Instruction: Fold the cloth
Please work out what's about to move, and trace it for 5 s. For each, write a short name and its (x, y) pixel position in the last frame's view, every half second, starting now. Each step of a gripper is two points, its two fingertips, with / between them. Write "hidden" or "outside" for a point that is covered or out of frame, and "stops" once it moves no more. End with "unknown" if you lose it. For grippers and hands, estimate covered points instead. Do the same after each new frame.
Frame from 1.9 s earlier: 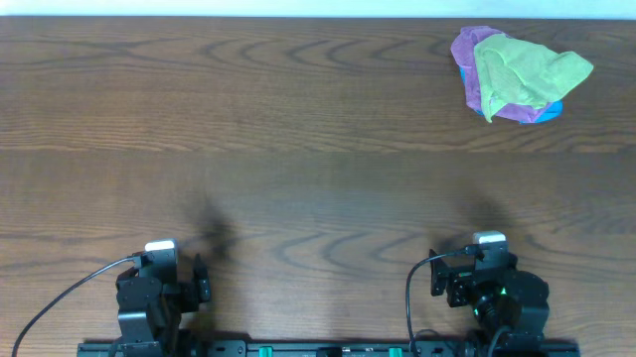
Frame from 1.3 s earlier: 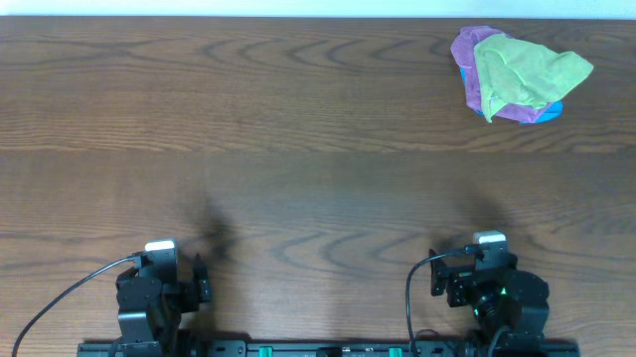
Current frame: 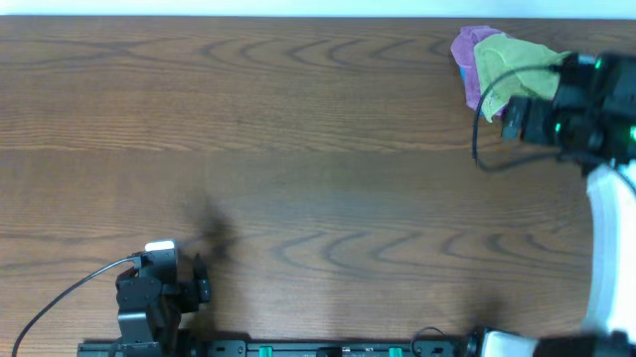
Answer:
light green cloth: (540, 70) (540, 70) (540, 70) (539, 70) (534, 66) (510, 66) (447, 121) (399, 194) (368, 236) (331, 152) (328, 137)
robot's right gripper: (505, 109)/(560, 117) (514, 73)/(562, 83) (508, 73)/(553, 82) (505, 72)/(547, 79) (520, 74)/(530, 75) (541, 47)/(541, 47) (485, 75)/(485, 75) (407, 183)/(407, 183) (392, 261)/(392, 261) (324, 120)/(348, 104) (336, 116)/(375, 93)

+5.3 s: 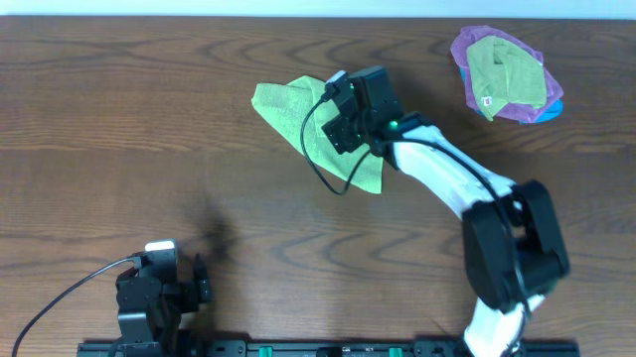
light green cloth: (326, 129) (326, 129) (326, 129) (326, 129) (328, 127) (340, 123) (382, 113) (388, 115) stops
robot's left gripper: (145, 263)/(196, 258) (145, 263)/(196, 258) (145, 263)/(196, 258) (145, 263)/(196, 258) (145, 263)/(196, 258) (145, 263)/(196, 258) (145, 262)/(197, 257) (183, 245)/(229, 248) (225, 200)/(263, 201) (299, 174)/(325, 160) (359, 192)/(379, 172)
robot's right gripper: (326, 130)/(355, 108) (312, 118)/(333, 101) (313, 132)/(330, 118) (316, 135)/(328, 126) (322, 121)/(322, 121) (366, 86)/(366, 86) (446, 87)/(448, 86) (429, 110)/(459, 104) (435, 109)/(465, 110) (443, 106)/(470, 110) (456, 85)/(484, 90)

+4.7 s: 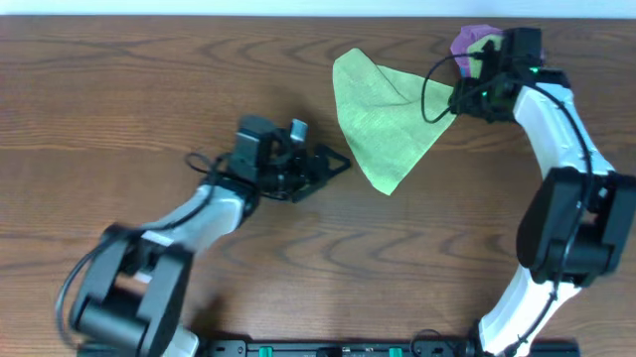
light green cloth: (388, 115) (388, 115) (388, 115) (388, 115) (388, 115) (381, 115) (363, 115) stops
robot's left gripper: (328, 180)/(351, 163) (369, 204)/(389, 180) (373, 197)/(394, 169) (383, 189)/(405, 161) (390, 182)/(399, 172) (373, 168)/(374, 168) (318, 166)/(319, 166) (317, 168)/(317, 167) (315, 173)/(318, 171) (313, 181)/(328, 175) (320, 162)/(320, 162)
robot's right gripper: (450, 101)/(477, 106) (456, 86)/(484, 91) (455, 86)/(483, 91) (453, 88)/(481, 93) (453, 93)/(479, 98) (445, 95)/(473, 99) (427, 125)/(451, 131) (404, 128)/(428, 135) stops

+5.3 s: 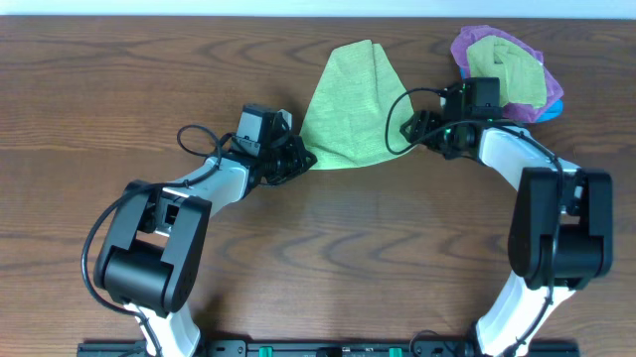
light green cloth: (358, 114) (356, 113) (351, 102) (339, 64) (331, 48) (338, 88) (344, 99) (351, 110) (356, 115) (356, 93) (356, 72)
robot's left gripper: (315, 159)/(316, 159) (316, 160)/(316, 159) (300, 140)/(301, 140) (279, 21)/(279, 20) (271, 37)/(271, 37) (278, 94)/(279, 94) (278, 21)/(278, 21) (276, 96)/(276, 96) (297, 177)/(298, 177) (303, 181)/(303, 181) (297, 56)/(297, 56)
robot's right gripper: (402, 130)/(426, 139) (399, 131)/(413, 139) (395, 123)/(395, 123) (404, 23)/(404, 23) (398, 31)/(398, 31) (401, 76)/(401, 76) (413, 18)/(413, 18) (409, 87)/(409, 87) (423, 137)/(423, 137) (424, 156)/(424, 156) (425, 57)/(425, 57)

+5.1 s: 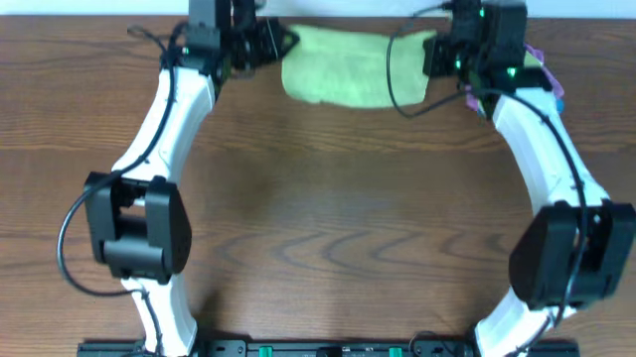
light green cloth: (356, 67) (354, 73) (353, 121) (355, 138) (356, 145) (358, 130) stops
robot's left gripper: (296, 31)/(296, 31) (280, 51)/(281, 51) (290, 134)/(291, 134) (294, 188)/(295, 188) (302, 184)/(302, 184) (301, 133)/(302, 133) (292, 119)/(293, 119) (286, 111)/(287, 111) (294, 116)/(310, 111) (297, 119)/(313, 112) (307, 123)/(322, 117)
robot's right gripper: (425, 37)/(425, 37) (423, 55)/(423, 55) (422, 118)/(422, 118) (418, 184)/(418, 184) (421, 165)/(421, 165) (427, 123)/(427, 123) (423, 113)/(423, 113) (424, 112)/(424, 112) (421, 116)/(421, 116) stops

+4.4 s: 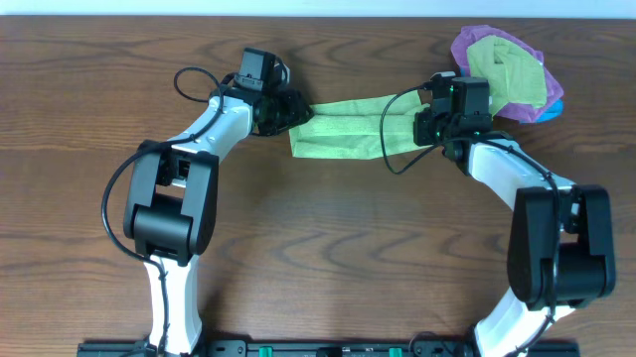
robot's left gripper: (296, 119)/(312, 113) (306, 122)/(321, 115) (314, 120)/(315, 119) (299, 109)/(300, 109) (297, 106)/(297, 106) (294, 104)/(294, 104) (282, 104)/(292, 100) (272, 94)/(279, 92) (307, 96)/(308, 96) (309, 111)/(310, 111) (307, 116)/(308, 116)
robot's right gripper: (421, 116)/(421, 116) (421, 116)/(421, 116) (421, 116)/(421, 116) (417, 113)/(417, 113) (414, 110)/(414, 110) (411, 96)/(411, 96) (400, 102)/(422, 101) (411, 90)/(439, 91) (428, 105)/(453, 121) (421, 127)/(437, 148) (420, 128)/(435, 151)

